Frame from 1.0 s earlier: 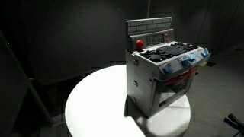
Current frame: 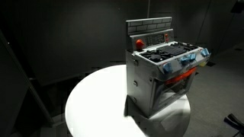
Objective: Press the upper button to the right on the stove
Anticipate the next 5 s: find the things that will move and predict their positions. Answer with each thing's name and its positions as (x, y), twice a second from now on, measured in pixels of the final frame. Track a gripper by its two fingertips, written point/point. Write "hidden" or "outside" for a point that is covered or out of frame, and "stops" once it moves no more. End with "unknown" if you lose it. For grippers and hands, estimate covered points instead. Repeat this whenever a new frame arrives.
black robot gripper: (234, 12)/(242, 8) (202, 14)/(215, 11) (184, 21)/(199, 18) (176, 27)/(190, 24) (173, 30)/(187, 27) (172, 33)/(185, 30) (170, 37)/(183, 33) (168, 37)/(181, 34) (167, 37)/(179, 34) (169, 35)/(182, 33) (178, 34)/(192, 32)

